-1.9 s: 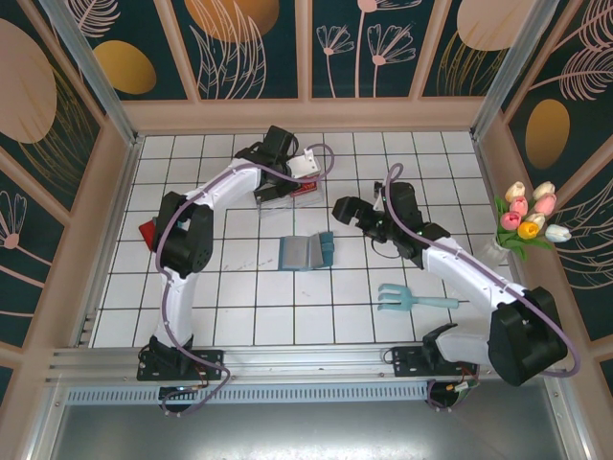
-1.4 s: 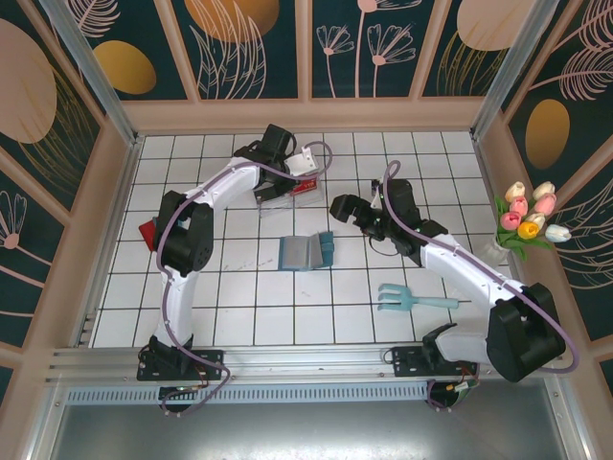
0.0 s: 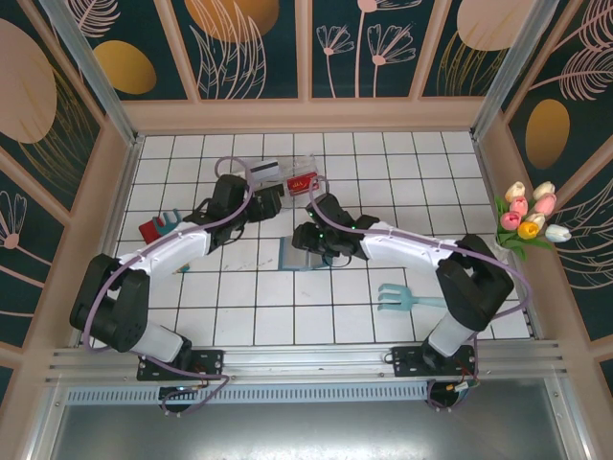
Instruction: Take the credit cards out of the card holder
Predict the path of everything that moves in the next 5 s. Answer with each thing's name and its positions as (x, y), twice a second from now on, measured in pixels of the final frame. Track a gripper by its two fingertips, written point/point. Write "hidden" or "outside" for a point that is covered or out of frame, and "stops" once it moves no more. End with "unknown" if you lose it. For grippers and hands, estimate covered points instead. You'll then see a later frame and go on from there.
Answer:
robot's left gripper: (244, 206)/(274, 199) (274, 236)/(293, 226) (288, 250)/(301, 244) (285, 251)/(301, 245) (285, 251)/(300, 246) (286, 251)/(296, 248) (286, 245)/(294, 244) (286, 249)/(295, 248) (285, 249)/(293, 247) (286, 248)/(291, 248) (295, 246)/(302, 244)
robot's right gripper: (298, 240)/(314, 244) (307, 251)/(321, 256) stops

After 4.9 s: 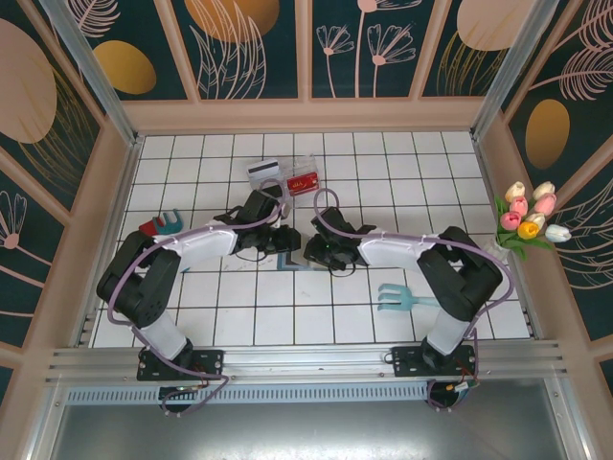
robot's left gripper: (292, 246)/(300, 245) (300, 243)/(306, 242) (308, 242)/(315, 239) (307, 246)/(316, 243) (305, 238)/(316, 234) (296, 240)/(300, 239) (302, 254)/(306, 252) stops
robot's right gripper: (310, 254)/(322, 258) (318, 248)/(328, 254) (334, 235)/(344, 242) (335, 231)/(344, 238) (324, 232)/(333, 238) (316, 240)/(324, 244) (317, 244)/(324, 247) (321, 250)/(327, 253) stops

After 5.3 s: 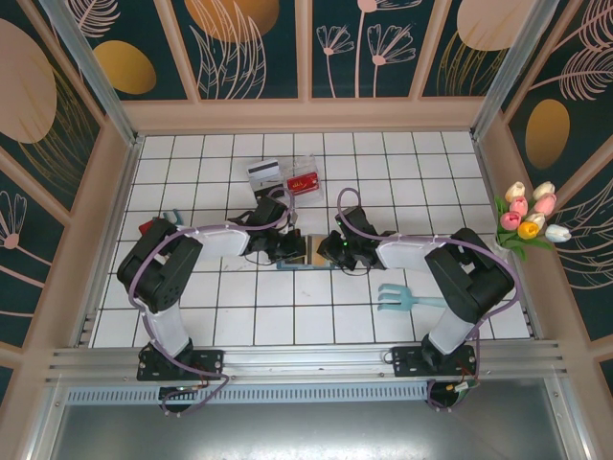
orange card with black stripe: (317, 250) (310, 249) (310, 249) (309, 249) (306, 247) (311, 232) (317, 212) (320, 202) (318, 197) (311, 189) (306, 184)
robot's left gripper: (304, 253)/(305, 253) (299, 252)/(300, 252) (299, 252)/(300, 252) (300, 248)/(304, 246) (300, 245)/(301, 245) (286, 230)/(287, 230) (307, 207)/(307, 207) (312, 200)/(312, 200) (312, 197)/(312, 197) (299, 177)/(299, 177) (302, 183)/(303, 183)
robot's right gripper: (321, 252)/(326, 255) (322, 251)/(327, 254) (319, 250)/(323, 252) (316, 251)/(320, 253) (316, 251)/(320, 253) (317, 233)/(326, 239) (322, 210)/(329, 218) (324, 198)/(324, 199) (322, 200)/(323, 203) (338, 211)/(355, 225) (350, 217)/(371, 234)

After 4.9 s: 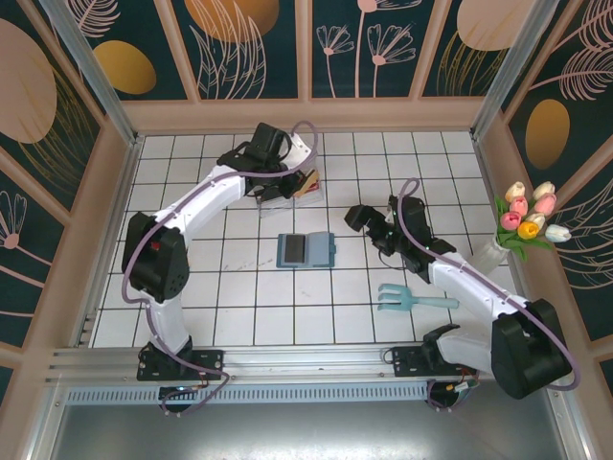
robot's left gripper: (302, 180)/(303, 180) (305, 182)/(305, 182) (303, 185)/(303, 186) (303, 189)/(303, 189) (301, 184)/(304, 190) (295, 171)/(305, 182) (253, 168)/(286, 176) (240, 246)/(269, 239) (252, 244)/(273, 235) (270, 245)/(281, 238) (286, 241)/(289, 239)
robot's right gripper: (349, 216)/(370, 233) (351, 219)/(373, 238) (352, 219)/(372, 238) (352, 219)/(372, 239) (352, 219)/(372, 239) (350, 221)/(371, 240) (323, 231)/(345, 241) (308, 248)/(321, 252) (296, 242)/(305, 246) (301, 239)/(308, 242) (303, 239)/(308, 241)

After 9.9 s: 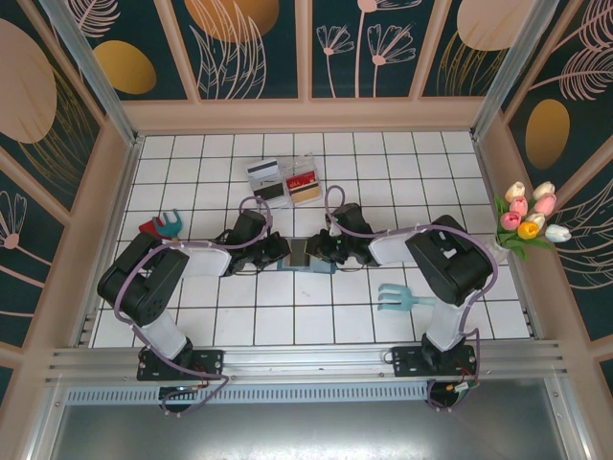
black card: (300, 252) (308, 251) (321, 238) (313, 215) (307, 209) (301, 206) (291, 205) (286, 203) (284, 187) (279, 169) (278, 172)
robot's left gripper: (288, 251)/(289, 250) (288, 250)/(289, 250) (284, 240)/(289, 237) (274, 232)/(288, 221) (270, 227)/(280, 213) (276, 221)/(279, 206) (280, 211)/(280, 203) (283, 202)/(283, 202) (282, 181)/(282, 181) (275, 169)/(275, 169) (278, 181)/(278, 182)
robot's right gripper: (306, 250)/(309, 252) (317, 248)/(318, 248) (327, 235)/(327, 235) (321, 213)/(322, 213) (316, 206)/(316, 206) (312, 202)/(312, 202) (301, 204)/(301, 204) (297, 204)/(297, 205) (309, 194)/(321, 206) (336, 200)/(359, 210) (339, 204)/(363, 215)

